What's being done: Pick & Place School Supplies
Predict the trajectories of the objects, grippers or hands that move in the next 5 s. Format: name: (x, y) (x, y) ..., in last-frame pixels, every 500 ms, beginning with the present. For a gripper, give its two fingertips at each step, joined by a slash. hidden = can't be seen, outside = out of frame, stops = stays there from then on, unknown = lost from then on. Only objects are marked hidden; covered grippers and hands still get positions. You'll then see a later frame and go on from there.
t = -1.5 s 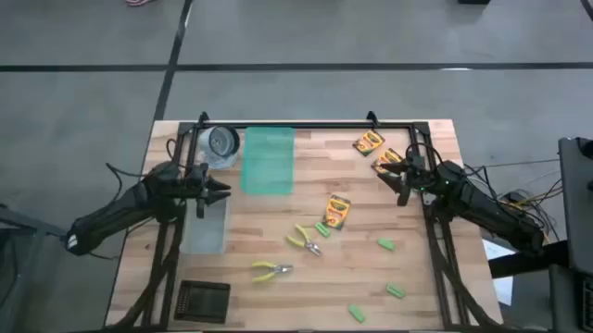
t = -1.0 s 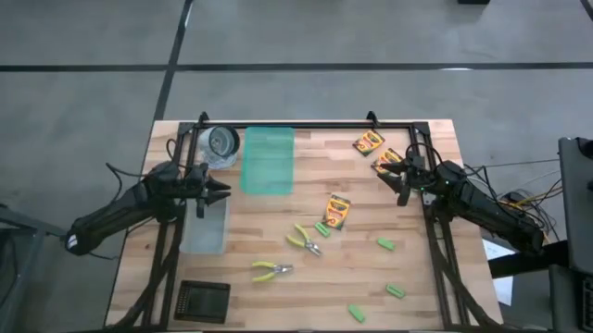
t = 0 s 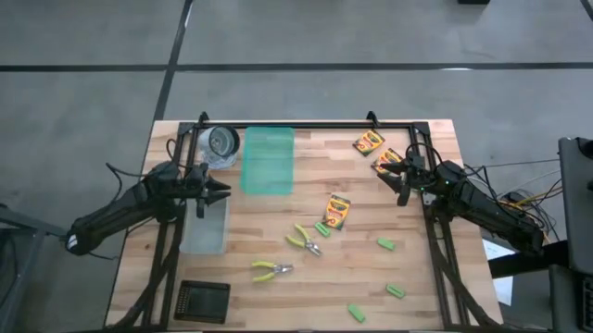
robot's left gripper: (232, 191)/(233, 196) (232, 191)/(233, 197) (232, 191)/(233, 196) (233, 190)/(233, 196) (233, 186)/(234, 191) (229, 178)/(229, 184) (222, 166)/(222, 173) (227, 168)/(225, 179) (231, 177)/(227, 191) (240, 198)/(236, 212) (257, 218)/(254, 233)

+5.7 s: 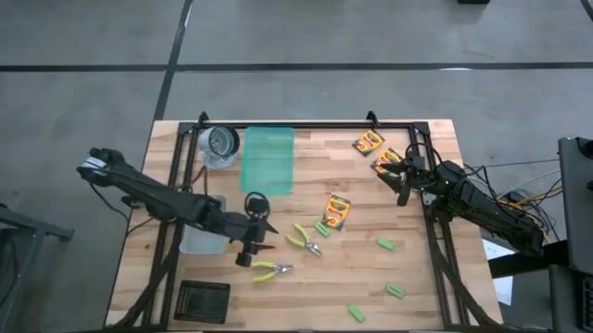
yellow-handled pliers: (304, 240) (304, 240) (304, 240) (304, 240) (304, 240) (304, 240) (306, 238) (307, 237) (310, 231) (314, 223) (307, 199)
robot's left gripper: (279, 234)/(275, 248) (290, 240)/(286, 253) (294, 242)/(291, 254) (295, 239)/(292, 251) (295, 232)/(293, 244) (294, 235)/(292, 246) (293, 239)/(292, 244) (293, 239)/(292, 243) (300, 239)/(300, 242) (303, 230)/(302, 234) (295, 205)/(295, 209)

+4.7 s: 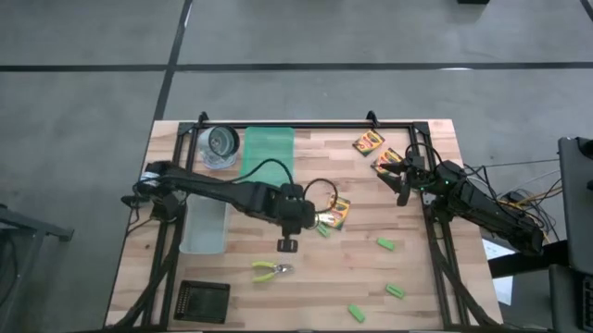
yellow-handled pliers: (316, 216) (301, 187) (269, 172) (263, 152) (269, 149) (276, 155) (272, 158) (271, 163) (270, 169) (269, 175) (270, 177)
robot's left gripper: (302, 220)/(302, 224) (284, 193)/(284, 197) (256, 178)/(257, 182) (258, 156)/(260, 159) (261, 156)/(264, 158) (272, 166)/(273, 169) (268, 168)/(269, 172) (260, 167)/(261, 170) (260, 174)/(260, 178) (259, 180)/(258, 184) (259, 181)/(259, 185)

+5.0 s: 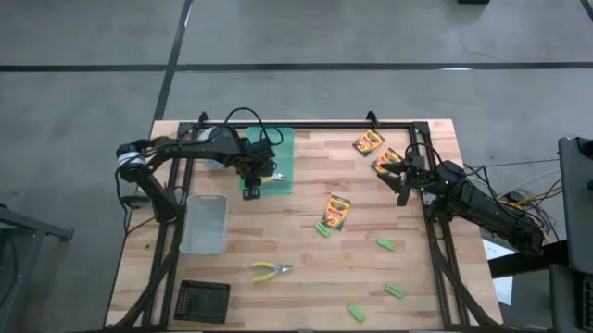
robot's left gripper: (259, 181)/(259, 185) (259, 181)/(259, 187) (261, 179)/(261, 185) (261, 174)/(261, 180) (265, 163)/(266, 169) (268, 163)/(271, 169) (269, 174)/(272, 180) (271, 197)/(272, 205) (265, 221)/(264, 228) (262, 238)/(262, 246) (266, 245)/(265, 253)

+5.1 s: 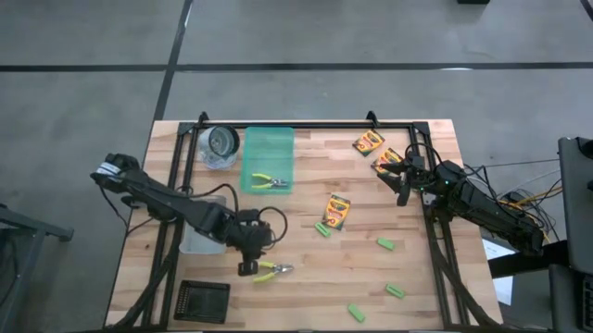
robot's left gripper: (265, 246)/(265, 254) (266, 253)/(266, 260) (259, 257)/(259, 264) (259, 261)/(259, 268) (259, 261)/(259, 268) (259, 261)/(259, 268) (259, 261)/(259, 268) (259, 262)/(259, 267) (259, 262)/(259, 265) (259, 260)/(259, 263) (263, 253)/(263, 257)

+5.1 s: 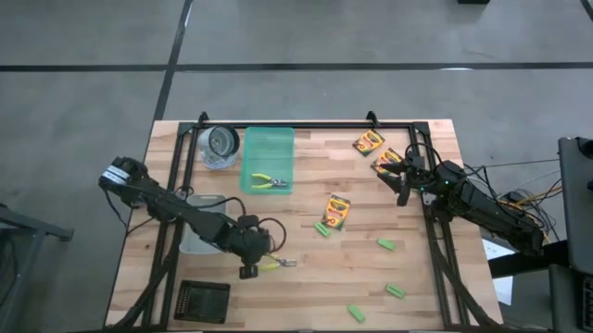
yellow-handled pliers: (277, 262) (279, 238) (281, 214) (279, 187) (276, 162) (270, 150) (270, 155) (271, 159) stops
robot's left gripper: (264, 250)/(264, 254) (267, 231)/(268, 235) (269, 204)/(270, 207) (265, 180)/(266, 183) (258, 158)/(260, 161) (252, 152)/(255, 153) (253, 153)/(255, 155) (255, 152)/(256, 155) stops

